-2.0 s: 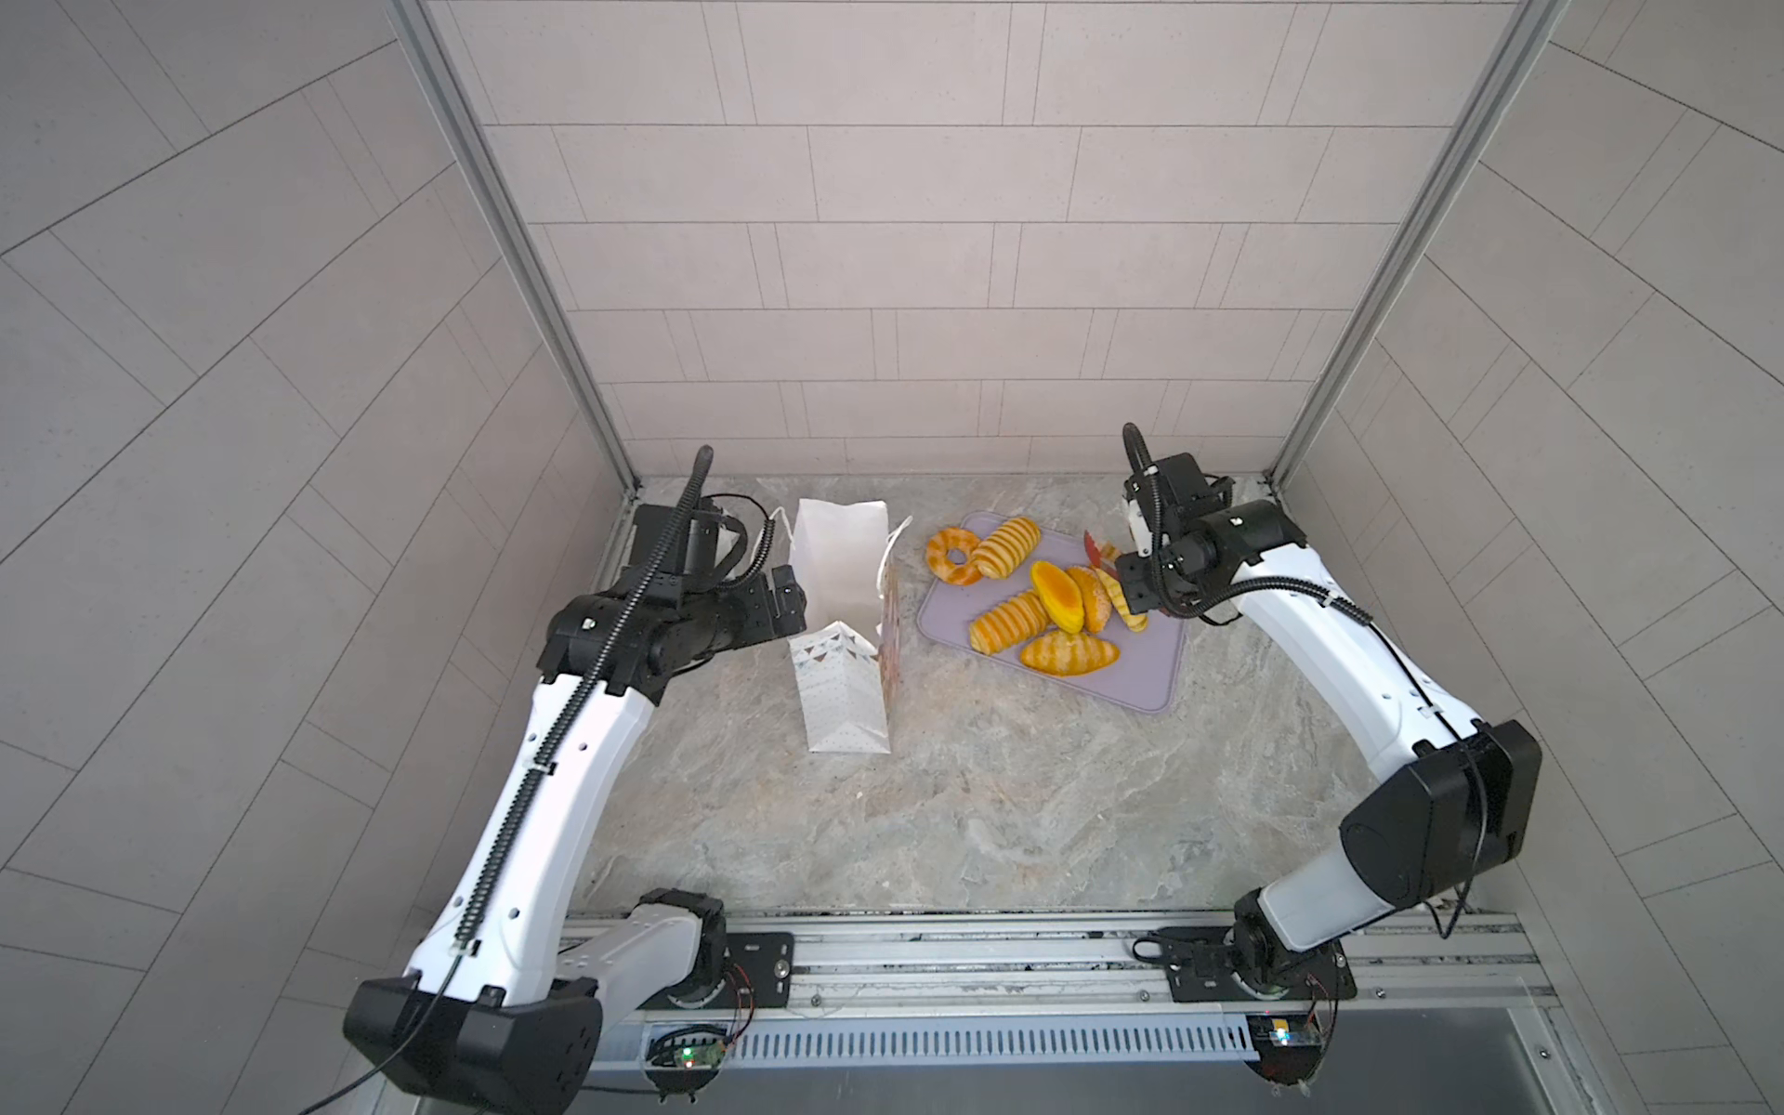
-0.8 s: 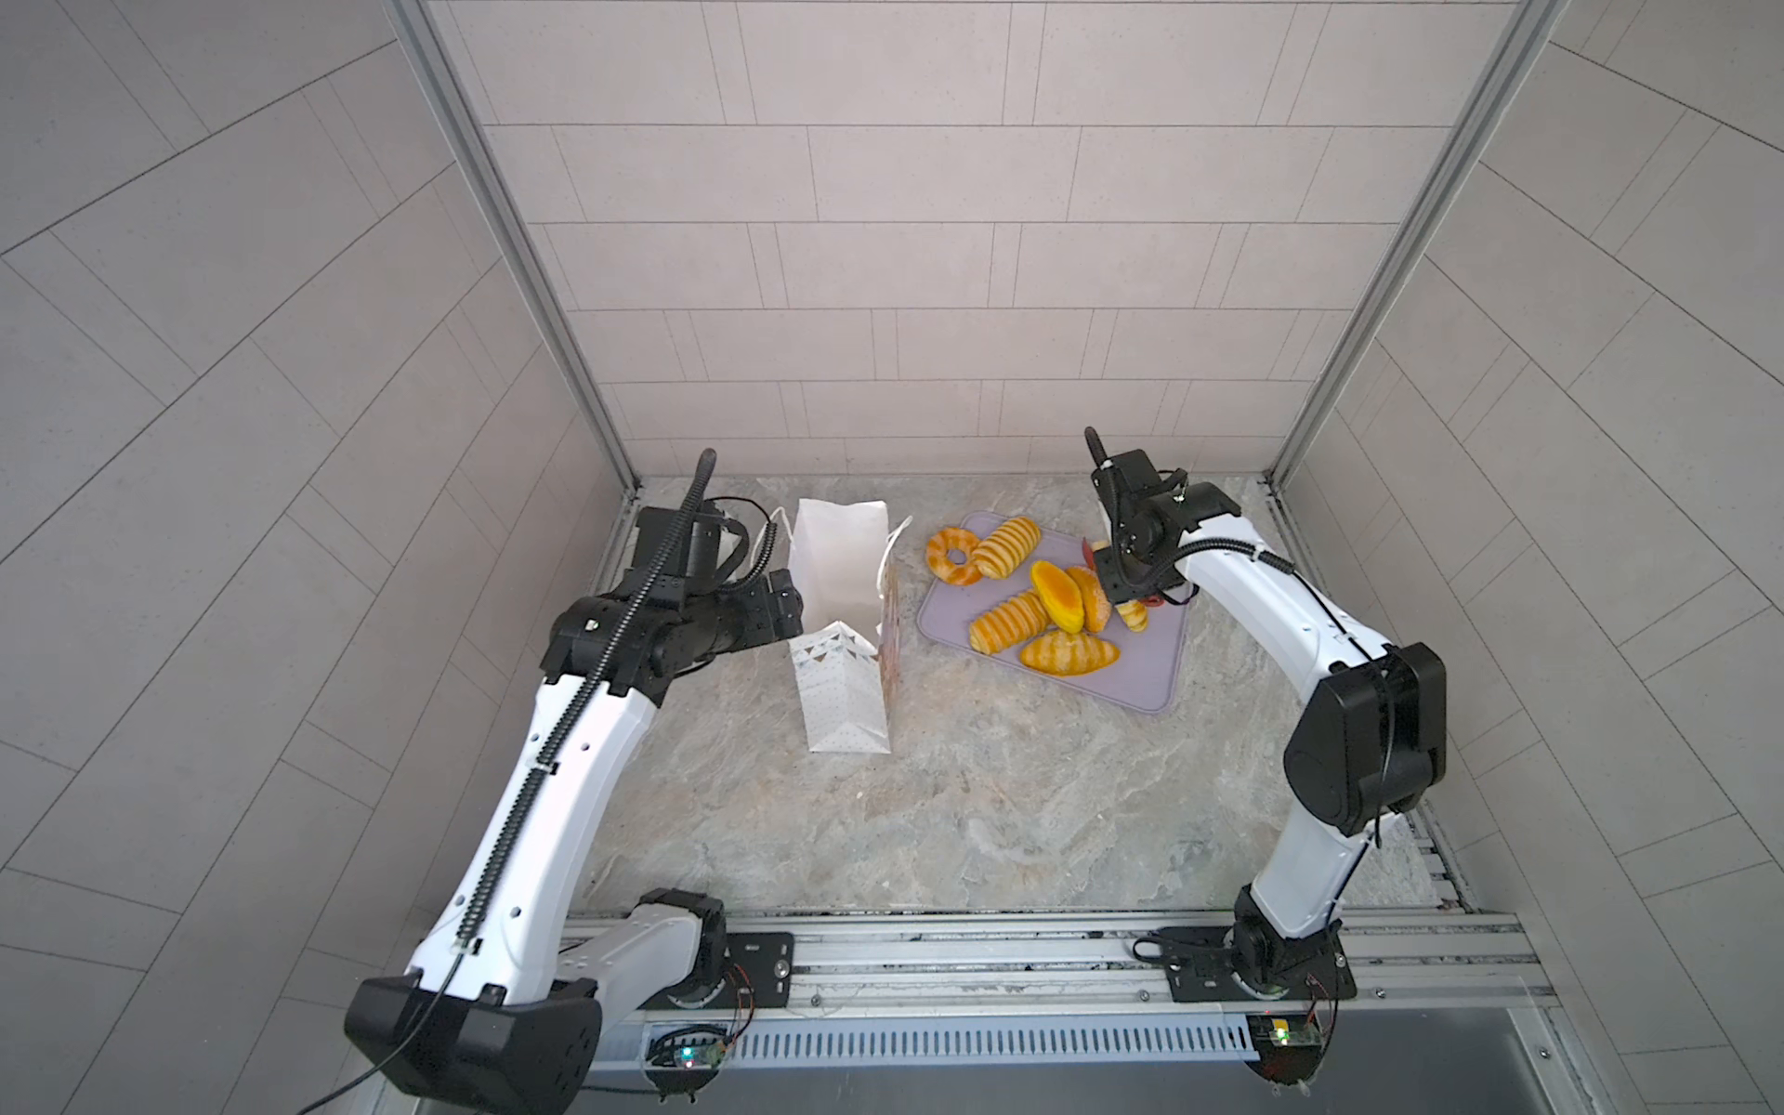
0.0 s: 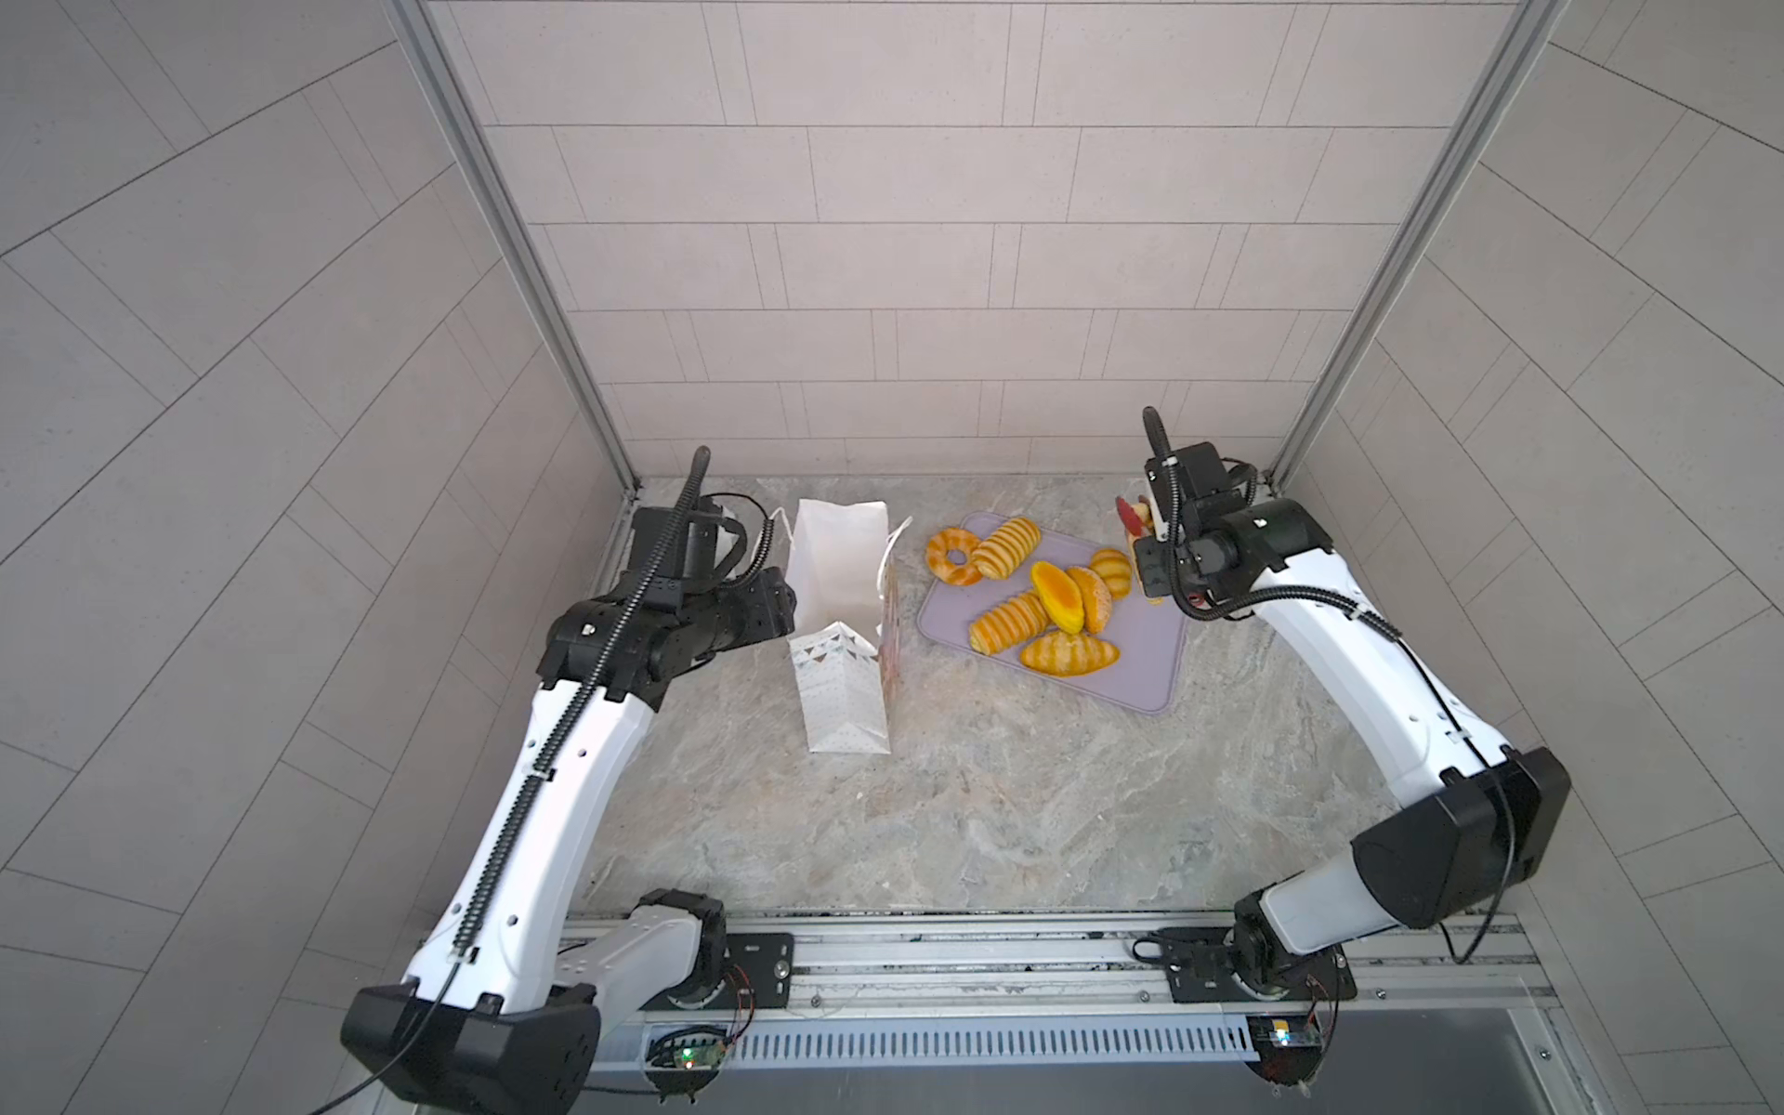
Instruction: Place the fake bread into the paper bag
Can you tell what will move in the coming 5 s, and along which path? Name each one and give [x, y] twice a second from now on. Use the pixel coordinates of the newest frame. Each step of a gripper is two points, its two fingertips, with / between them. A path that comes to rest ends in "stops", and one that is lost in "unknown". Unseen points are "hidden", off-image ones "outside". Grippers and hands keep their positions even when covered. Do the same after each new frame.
long ridged bread: [1143, 546] [1119, 499] [1012, 451] [894, 428] [848, 490] [856, 533] [860, 548] [848, 596] [842, 619] stops
red tongs: [1160, 552] [1160, 507] [1076, 464] [971, 438] [914, 491] [915, 529] [915, 535] [911, 530] [920, 504] [995, 476] [1103, 483]
right gripper: [1143, 555]/[1162, 549] [1154, 522]/[1171, 513] [1074, 488]/[1092, 476] [976, 470]/[995, 456] [920, 521]/[936, 506] [914, 555]/[933, 539] [911, 564]/[934, 542] [907, 562]/[932, 537] [917, 536]/[944, 514] [986, 504]/[1015, 487] [1085, 505]/[1115, 491]

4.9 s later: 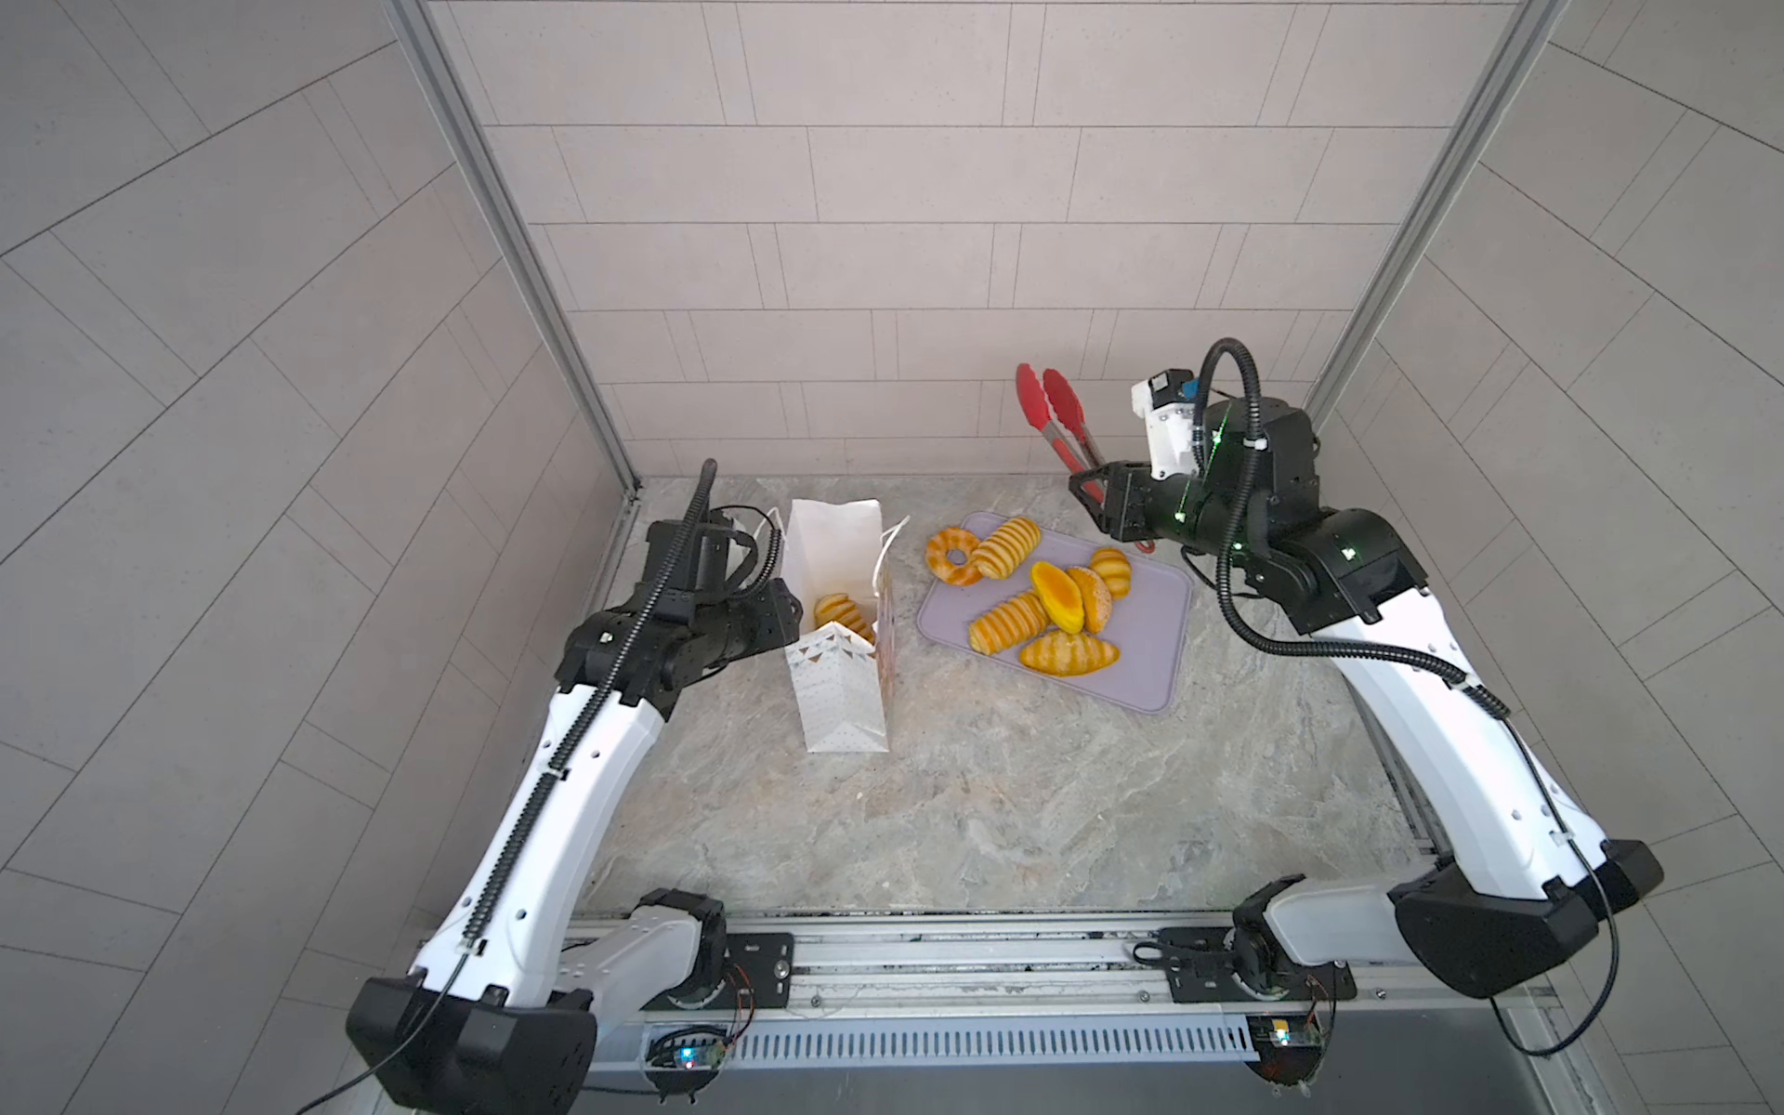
yellow oval bread: [1056, 597] [1056, 597] [1056, 597] [1056, 597] [1056, 597] [1056, 597] [1056, 597] [1055, 593] [1049, 586] [1046, 555] [1048, 508]
red tongs: [1087, 460] [1133, 542] [1128, 597] [1133, 622] [1126, 635] [1121, 647] [1119, 651] [1112, 655] [1111, 650] [1116, 626] [1122, 592]
right gripper: [1070, 485]/[1101, 471] [1114, 559]/[1141, 544] [1111, 613]/[1135, 596] [1114, 635]/[1136, 618] [1109, 647]/[1131, 631] [1104, 658]/[1126, 642] [1102, 662]/[1124, 646] [1097, 666]/[1117, 651] [1101, 665]/[1120, 649] [1109, 644]/[1128, 628] [1116, 611]/[1136, 597]

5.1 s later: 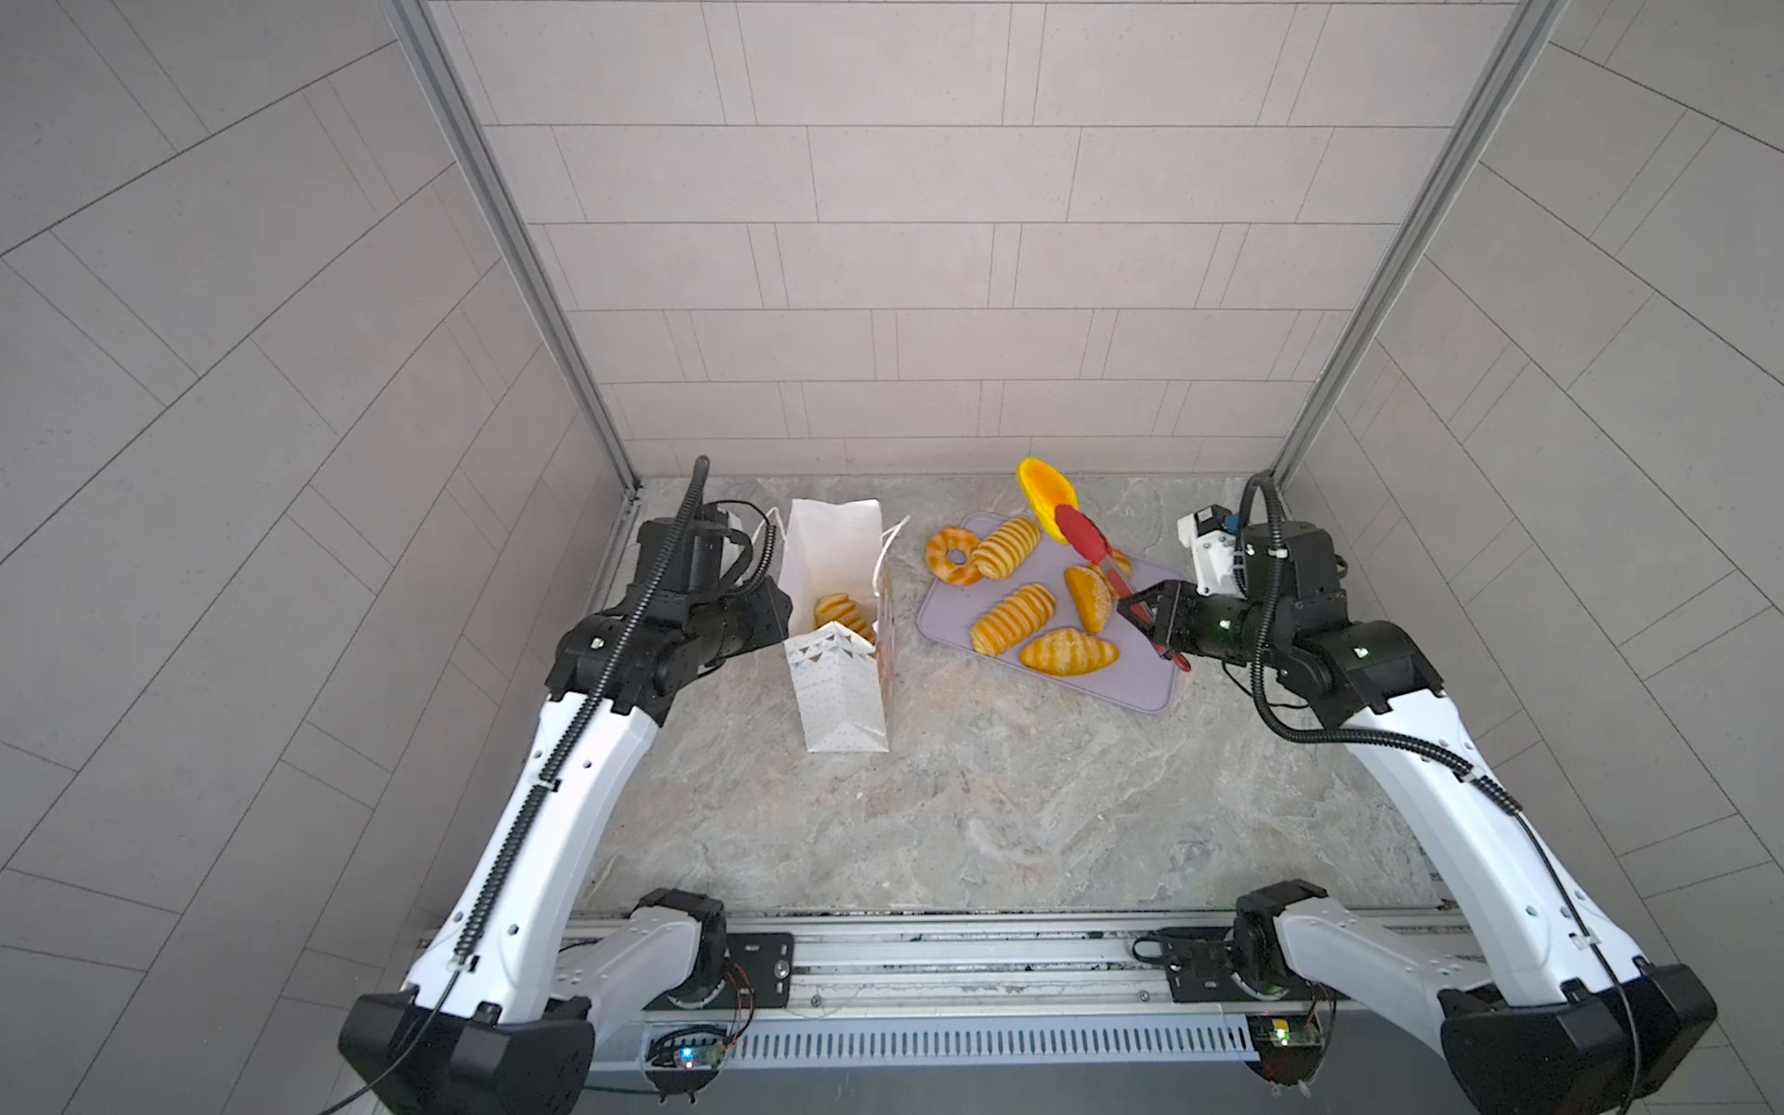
yellow oval bread: [1048, 499] [976, 443] [892, 444] [831, 454] [832, 489] [846, 521] [851, 526] [855, 535] [868, 562] hidden hidden
red tongs: [1123, 585] [1073, 544] [1010, 540] [956, 546] [952, 568] [964, 586] [971, 585] [967, 586] [966, 581] [953, 565] [995, 529]
right gripper: [1118, 605]/[1137, 591] [1073, 569]/[1093, 555] [1010, 563]/[1029, 549] [956, 563]/[976, 549] [952, 585]/[972, 570] [967, 604]/[985, 587] [977, 604]/[994, 588] [973, 607]/[991, 587] [965, 605]/[990, 578] [952, 590]/[980, 564] [988, 554]/[1019, 532]

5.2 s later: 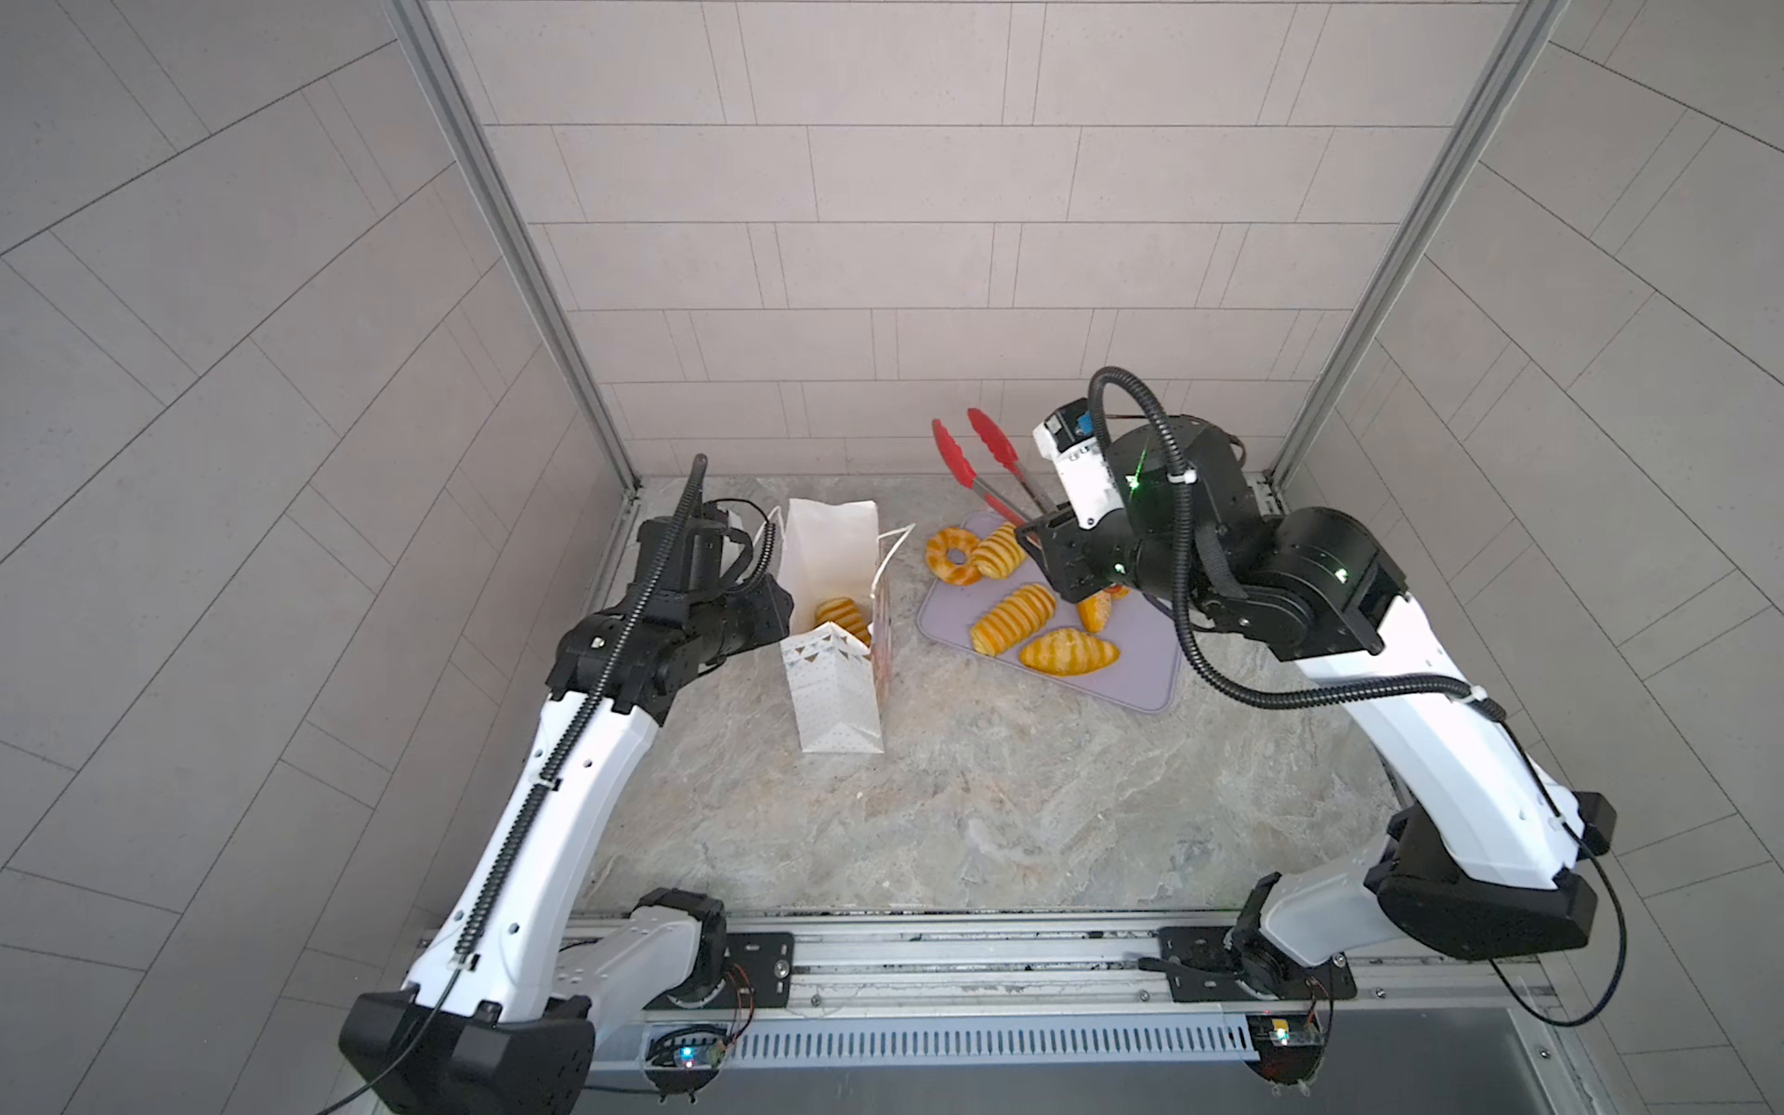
flat orange bread with pale edge: [1087, 599] [1087, 599] [1087, 599] [1087, 599] [1087, 597] [1087, 597] [1087, 592] [1089, 555] [1080, 517] [1044, 475] [992, 439]
red tongs: [1026, 510] [1123, 546] [1122, 579] [1120, 607] [1117, 619] [1115, 628] [1116, 627] [1124, 606] [1123, 583] [1099, 555] [1062, 534]
right gripper: [1015, 535]/[1048, 516] [1109, 563]/[1140, 549] [1108, 591]/[1137, 579] [1105, 614]/[1133, 603] [1099, 619]/[1124, 610] [1093, 624]/[1118, 616] [1097, 622]/[1120, 613] [1112, 604]/[1132, 594] [1118, 588]/[1137, 576] [1098, 571]/[1118, 555] [1062, 553]/[1083, 536]

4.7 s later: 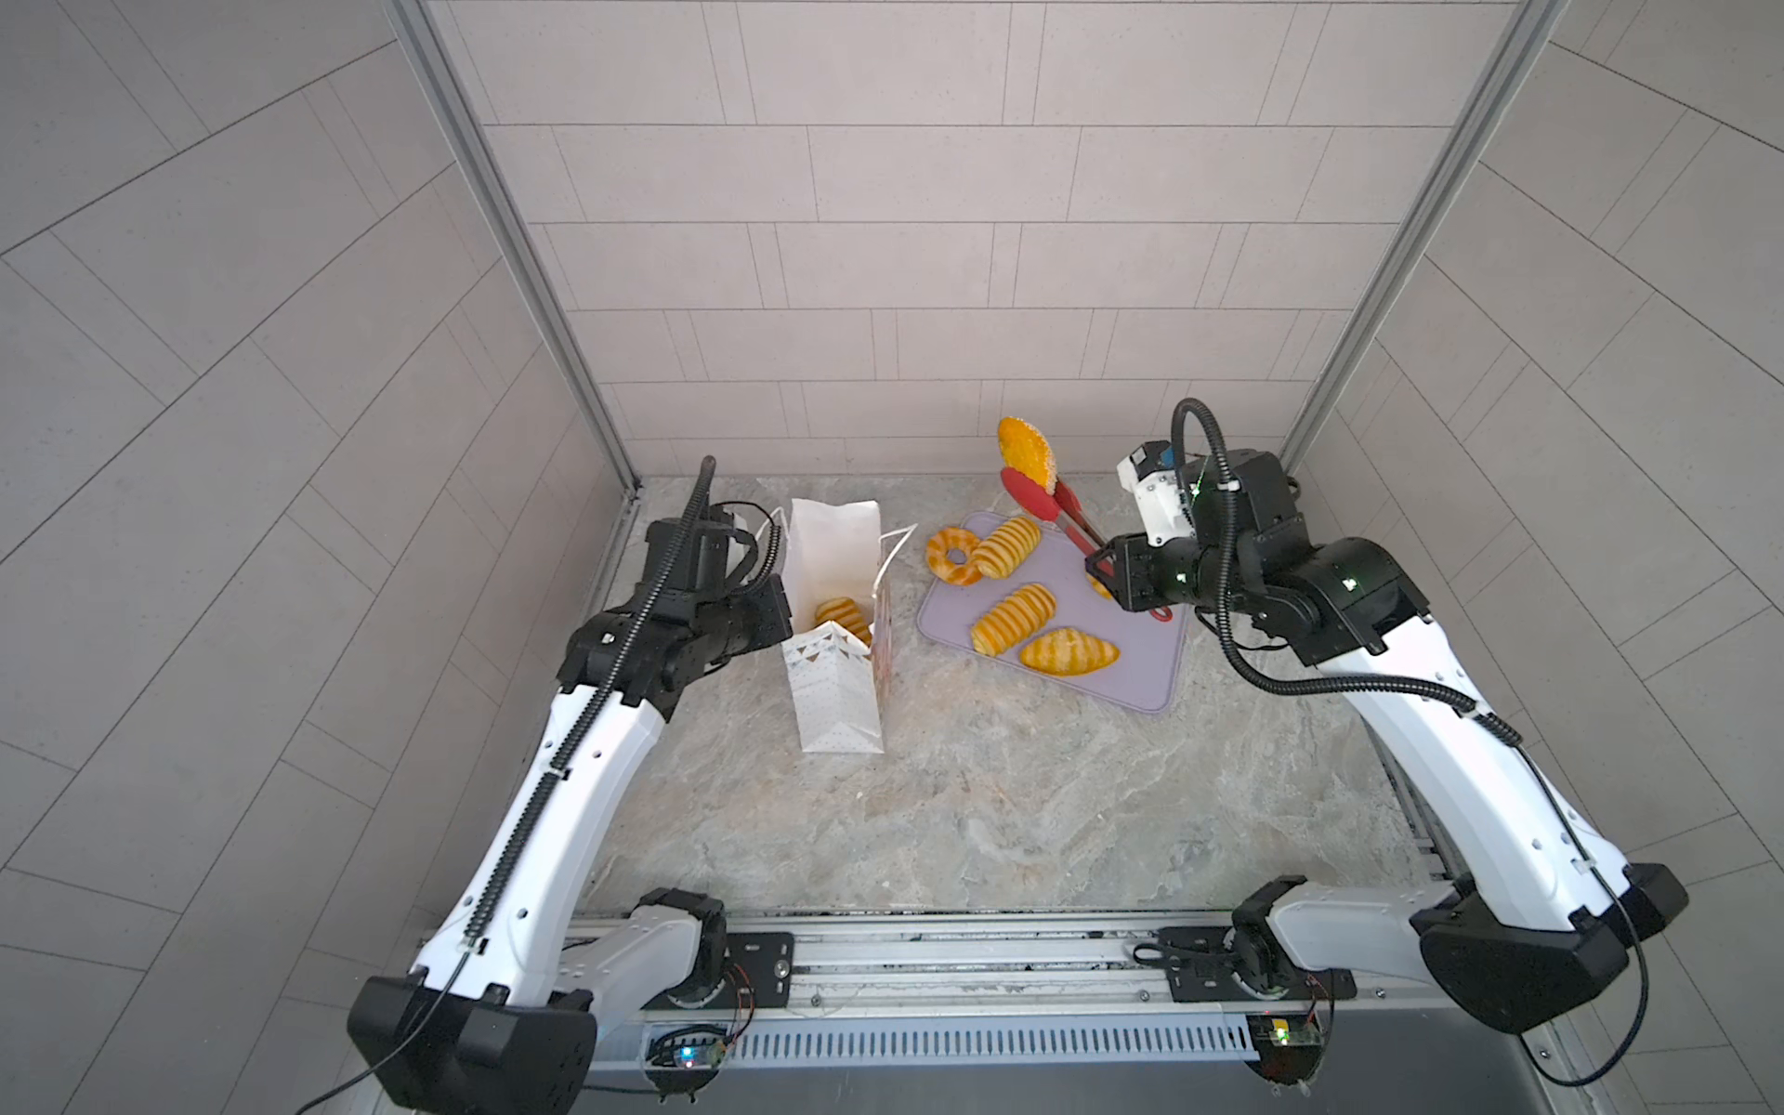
flat orange bread with pale edge: [1026, 457] [970, 426] [897, 446] [847, 467] [831, 491] [839, 525] [847, 567] [854, 610] [851, 626] stops
red tongs: [1087, 544] [1045, 527] [984, 543] [940, 557] [921, 571] [928, 594] [934, 597] [939, 594] [939, 585] [944, 542] [1029, 516]
right gripper: [1087, 563]/[1107, 546] [1045, 546]/[1068, 530] [986, 562]/[1008, 545] [943, 577]/[964, 560] [924, 591]/[944, 574] [927, 612]/[946, 595] [929, 617]/[951, 596] [931, 619]/[955, 592] [931, 612]/[958, 584] [933, 570]/[963, 547] [1015, 536]/[1048, 518]

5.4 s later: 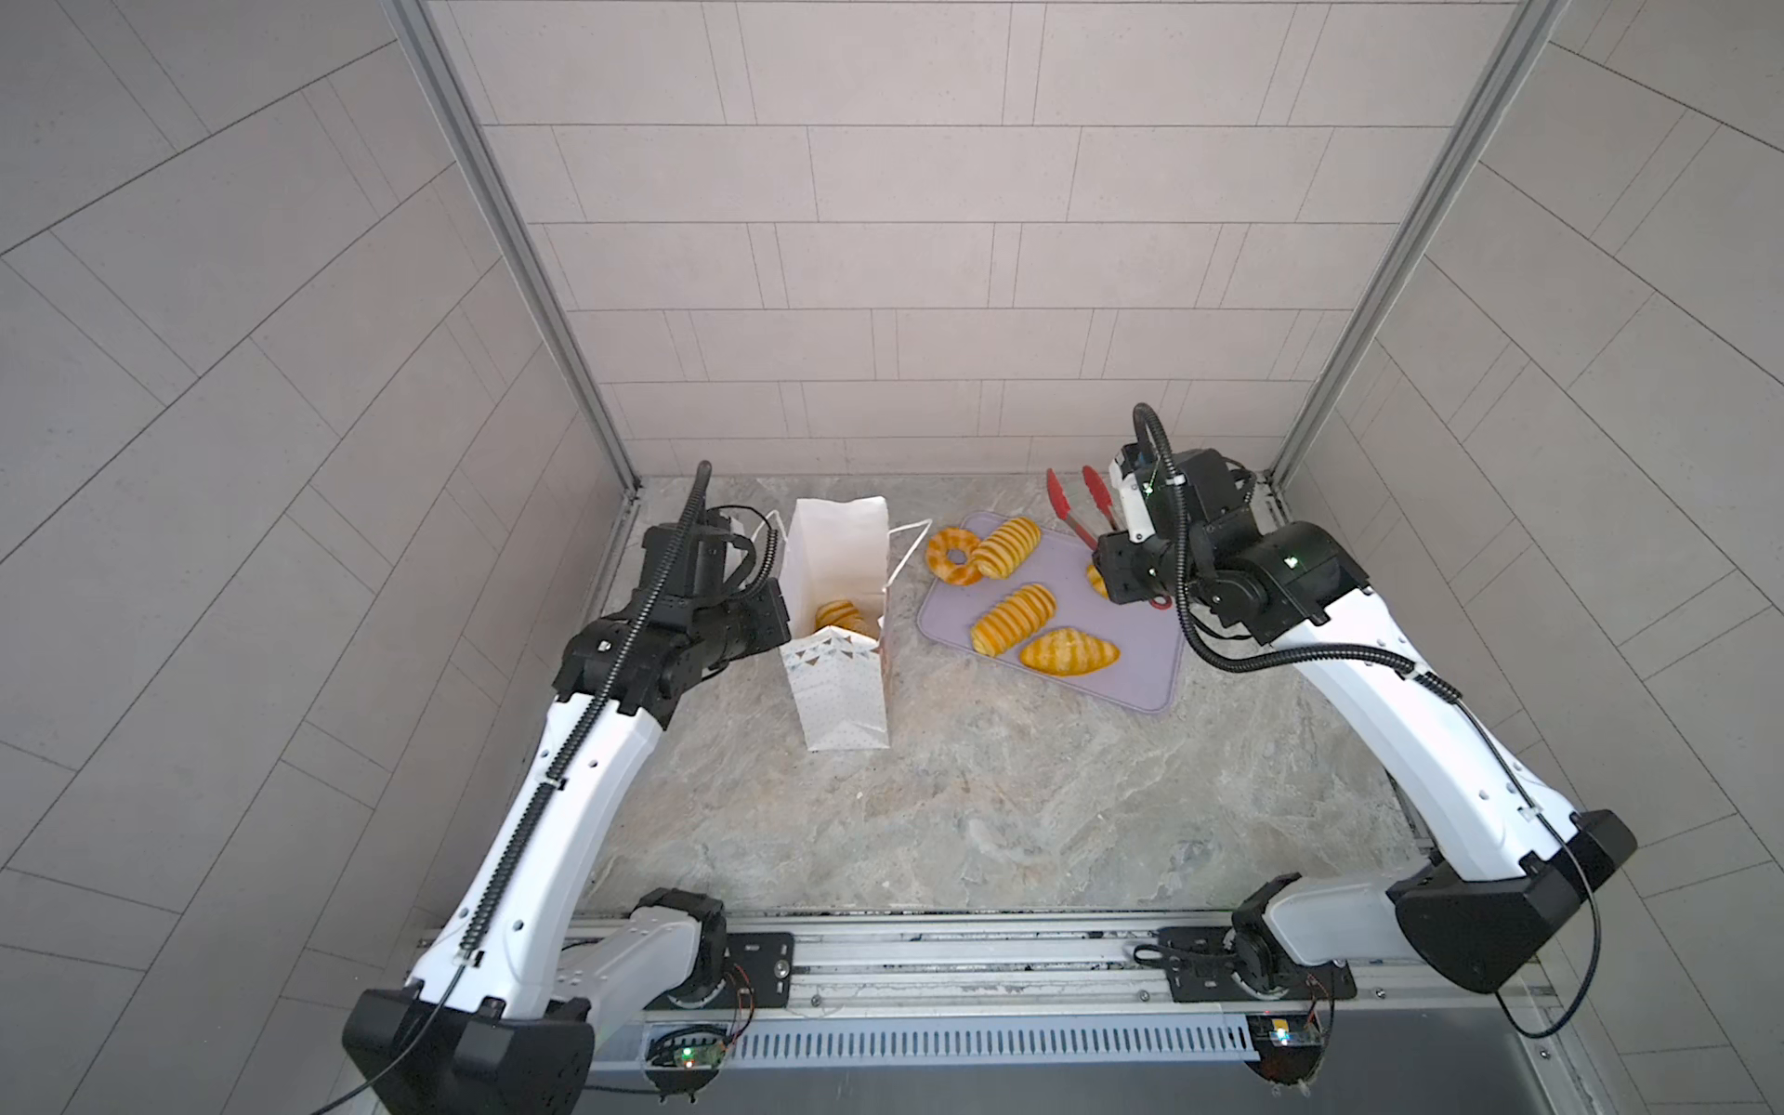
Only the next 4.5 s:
small round striped bun: [1109, 571] [1109, 571] [1109, 571] [1108, 571] [1106, 571] [1105, 571] [1103, 565] [1099, 544] [1091, 502] [1084, 474]
red tongs: [1109, 538] [1134, 580] [1134, 600] [1132, 602] [1128, 595] [1125, 592] [1127, 588] [1131, 575] [1130, 549] [1126, 527]
right gripper: [1093, 552]/[1126, 538] [1121, 583]/[1149, 574] [1117, 593]/[1143, 585] [1113, 593]/[1138, 585] [1109, 587]/[1133, 579] [1107, 584]/[1130, 576] [1112, 582]/[1133, 572] [1121, 575]/[1141, 564] [1123, 559]/[1142, 545] [1121, 544]/[1140, 530]

